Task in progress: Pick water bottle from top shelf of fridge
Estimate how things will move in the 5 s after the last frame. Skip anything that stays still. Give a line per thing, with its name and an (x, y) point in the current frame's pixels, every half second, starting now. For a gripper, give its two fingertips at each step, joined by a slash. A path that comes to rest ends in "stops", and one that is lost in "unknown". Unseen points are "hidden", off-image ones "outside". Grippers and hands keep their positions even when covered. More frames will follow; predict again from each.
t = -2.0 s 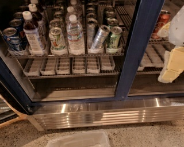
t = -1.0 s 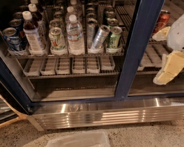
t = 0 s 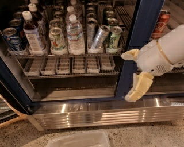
robot gripper with yellow fingers: (121, 56)/(125, 99) (112, 58)/(113, 104) (105, 55)/(101, 104) (104, 53)/(98, 101) (102, 50)/(94, 98) (92, 50)/(82, 97) (83, 45)/(72, 91) (80, 37)/(68, 84) (80, 29)/(68, 77) (82, 30)/(66, 76) (93, 42)/(70, 80)

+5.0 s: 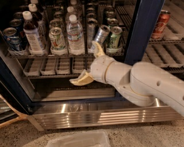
robot gripper with yellow fingers: (93, 42)/(70, 80) (107, 49)/(79, 80) (108, 49)/(76, 76) (105, 47)/(75, 75) (103, 45)/(73, 73) (95, 40)/(66, 74) (86, 33)/(57, 72) (83, 30)/(55, 65) (80, 31)/(54, 64) (78, 31)/(54, 62) (78, 31)/(53, 60)

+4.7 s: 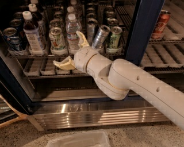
clear water bottle: (74, 34) (74, 34) (74, 34) (74, 34) (74, 34) (74, 34) (74, 33) (72, 33) (70, 32) (71, 32) (72, 32)
robot gripper with yellow fingers: (77, 32)/(53, 62) (79, 30)/(53, 60) (81, 28)/(52, 58) (79, 27)/(51, 56) (83, 25)/(56, 54) (87, 23)/(62, 50) (83, 25)/(64, 46) (79, 26)/(65, 42) (77, 26)/(61, 46) (78, 25)/(58, 50) (79, 24)/(56, 53)

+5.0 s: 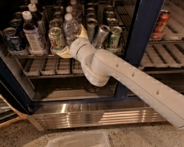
clear water bottle: (72, 32) (70, 33) (68, 33) (67, 35) (66, 35) (68, 35) (69, 35) (69, 35) (69, 35) (68, 35) (68, 34)
clear water bottle: (73, 24) (70, 25) (68, 25) (67, 26) (68, 27) stops
robot gripper with yellow fingers: (79, 24)/(56, 53) (77, 26)/(56, 53) (75, 27)/(56, 52) (74, 29)/(59, 49) (72, 31)/(62, 43) (74, 30)/(63, 43) (75, 30)/(64, 42) (75, 30)/(63, 42) (75, 30)/(63, 41) (74, 29)/(62, 40) (74, 28)/(62, 39)

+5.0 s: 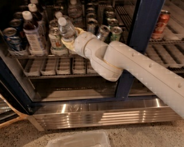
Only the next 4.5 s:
clear water bottle: (68, 34) (68, 33) (67, 29) (66, 23) (61, 19) (54, 19) (54, 22) (50, 34) (48, 40) (48, 44)
clear water bottle: (68, 28) (68, 28) hidden hidden hidden hidden hidden (71, 35) stops
robot gripper with yellow fingers: (74, 28)/(62, 39) (74, 27)/(61, 38) (73, 24)/(60, 35) (74, 18)/(57, 28) (71, 11)/(50, 21) (67, 10)/(42, 21) (66, 17)/(41, 27) (62, 28)/(36, 40) (62, 36)/(33, 48) (63, 40)/(31, 53)

